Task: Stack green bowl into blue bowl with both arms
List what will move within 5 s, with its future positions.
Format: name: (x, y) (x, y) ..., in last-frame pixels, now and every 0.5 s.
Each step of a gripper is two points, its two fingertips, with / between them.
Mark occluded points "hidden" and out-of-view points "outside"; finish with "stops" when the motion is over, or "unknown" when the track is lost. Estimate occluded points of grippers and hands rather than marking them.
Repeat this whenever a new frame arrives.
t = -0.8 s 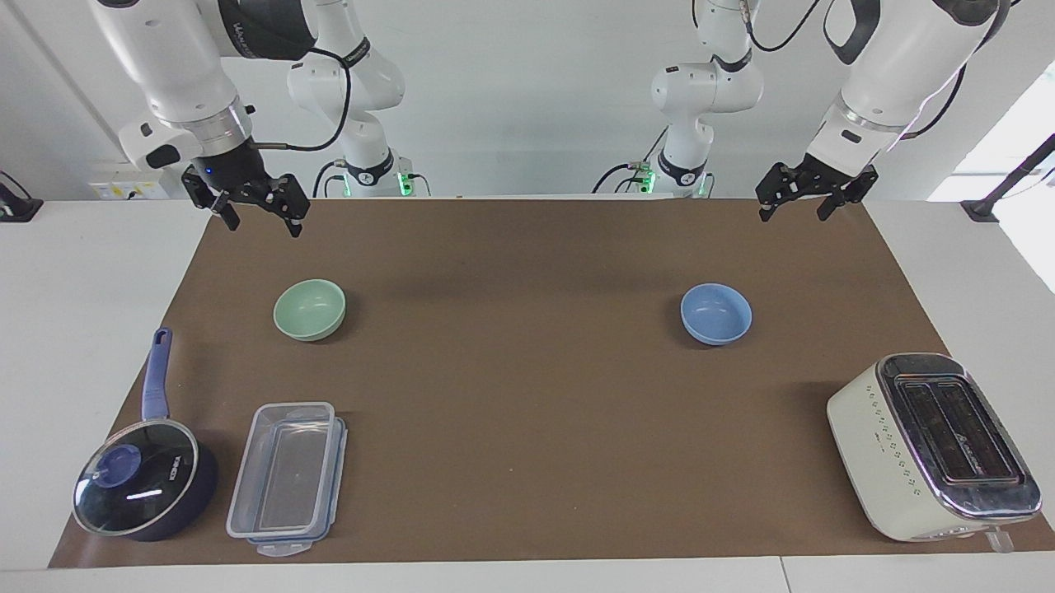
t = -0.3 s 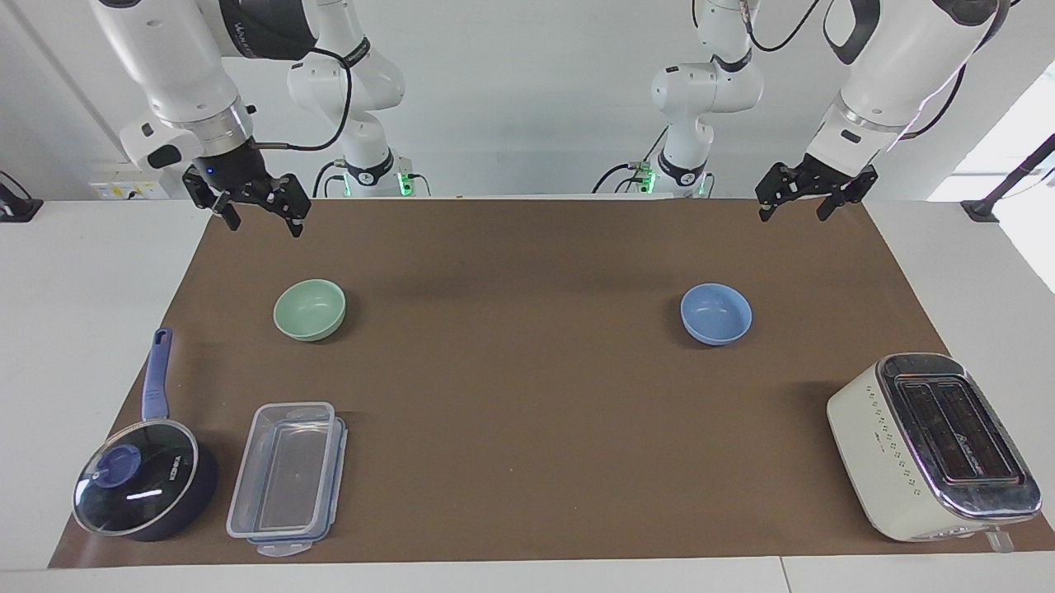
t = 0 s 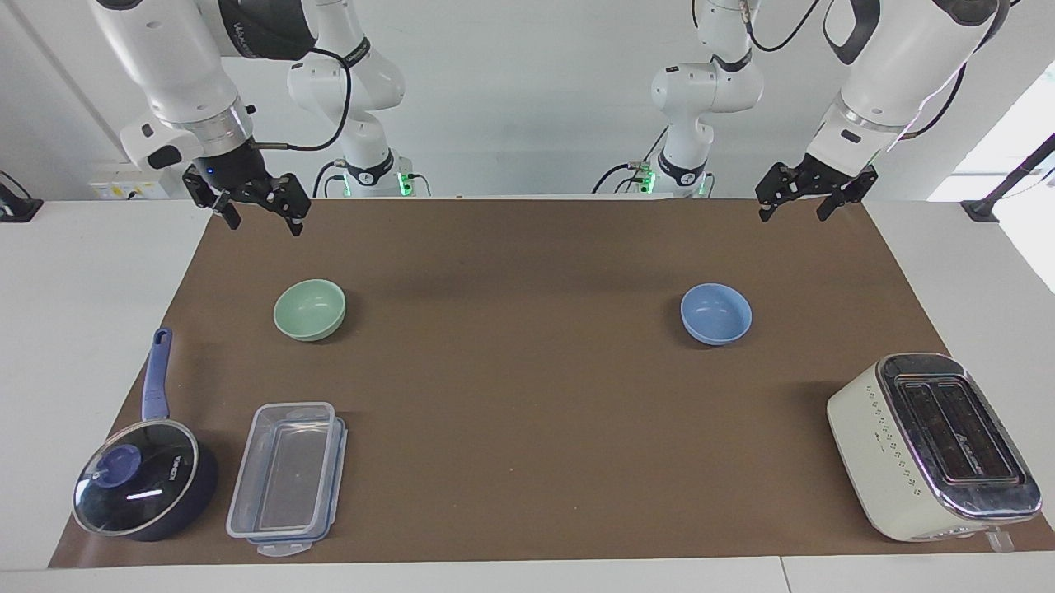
green bowl: (310, 310) (310, 310) (310, 310) (310, 310) (310, 310) (312, 310) (312, 308) (290, 291) (322, 280) (451, 278) (508, 287)
blue bowl: (715, 313) (715, 313) (715, 313) (715, 313) (715, 313) (698, 311) (552, 295) (526, 303) stops
robot's left gripper: (768, 217)/(821, 215) (768, 226)/(821, 224) (741, 294)/(787, 294) (725, 310)/(767, 312) (727, 311)/(751, 313) (744, 317)/(746, 317) (588, 301)/(591, 301) (555, 305)/(558, 306) (552, 308)/(562, 309) (654, 301)/(701, 300) (762, 278)/(811, 278)
robot's right gripper: (238, 225)/(296, 232) (233, 229)/(289, 236) (210, 264)/(262, 266) (233, 290)/(281, 292) (251, 310)/(294, 309) (272, 313)/(290, 313) (278, 309)/(280, 309) (252, 288)/(254, 288) (282, 278)/(285, 278) (413, 275)/(416, 275) (487, 286)/(489, 287)

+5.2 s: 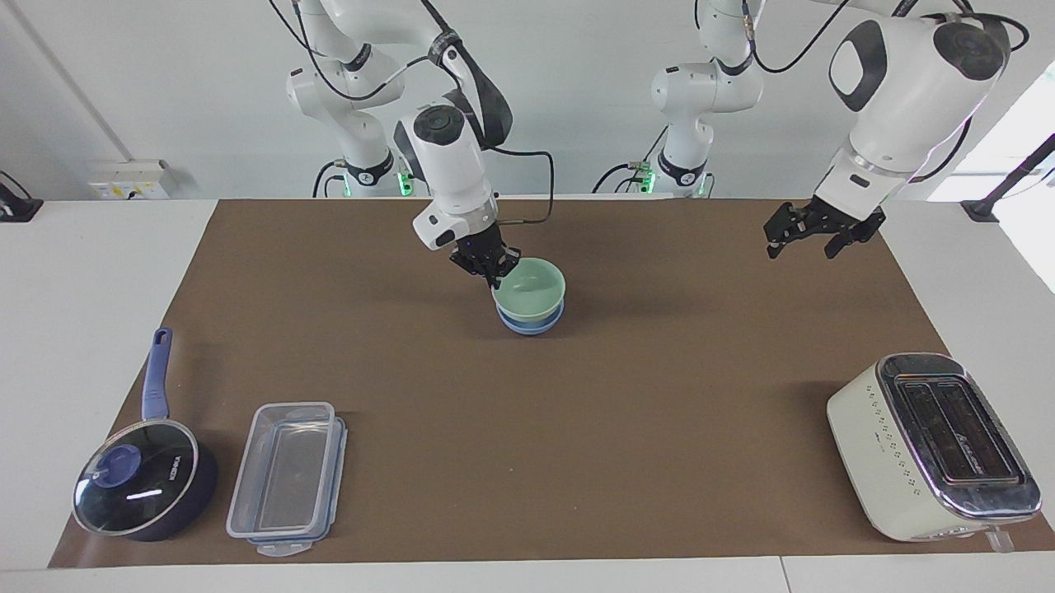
robot's left gripper: (775, 255)/(827, 254) (776, 219)/(831, 219) stops
robot's right gripper: (494, 287)/(496, 287) (496, 288)/(498, 288) (494, 291)/(496, 291) (501, 292)/(503, 293) (488, 290)/(514, 291) (416, 277)/(460, 283) (310, 264)/(355, 274) (276, 255)/(330, 261) (254, 251)/(311, 258) (246, 241)/(302, 250) (244, 236)/(300, 245)

